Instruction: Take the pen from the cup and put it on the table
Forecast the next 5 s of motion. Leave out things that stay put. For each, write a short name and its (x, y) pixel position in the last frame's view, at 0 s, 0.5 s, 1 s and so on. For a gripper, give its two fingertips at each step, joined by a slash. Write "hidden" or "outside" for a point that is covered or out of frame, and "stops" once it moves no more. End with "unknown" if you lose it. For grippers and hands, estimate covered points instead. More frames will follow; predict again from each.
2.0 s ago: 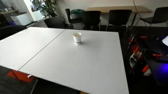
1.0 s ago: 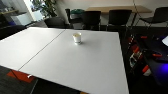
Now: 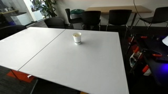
gripper: outside outside outside outside (88, 4)/(96, 1) (86, 10)/(94, 8) (86, 15)/(94, 12) (84, 16)/(92, 13) (82, 19)/(90, 18) (78, 20)/(86, 21) (75, 25)/(82, 25)

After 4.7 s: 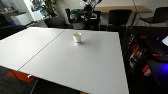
gripper: (76, 22)/(83, 23) (74, 26)/(81, 27) (74, 28)/(80, 29) (74, 28)/(80, 29) (76, 29)/(81, 30) (76, 30)/(81, 31) (76, 32)/(80, 32) (77, 32)/(79, 33) (77, 35)/(79, 36) (75, 36)/(78, 37) (75, 38)/(77, 38)

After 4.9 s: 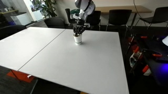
yellow pen: (78, 39) (78, 38) (78, 37) (77, 33) (77, 27) (81, 22) (86, 21) (87, 23) (88, 26) (88, 31) (89, 34)
gripper: (75, 37)/(77, 38) (75, 37)/(76, 38) (76, 35)/(77, 35) (75, 31)/(76, 31) (75, 25)/(76, 25) (79, 19)/(81, 19) (86, 17)/(87, 18) (87, 21)/(88, 21) (86, 24)/(87, 25) (86, 30)/(87, 30) (86, 30)/(87, 31)

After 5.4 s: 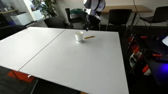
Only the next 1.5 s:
gripper: (85, 28)/(87, 31) (84, 24)/(86, 27) (81, 19)/(84, 23) (80, 16)/(83, 20)

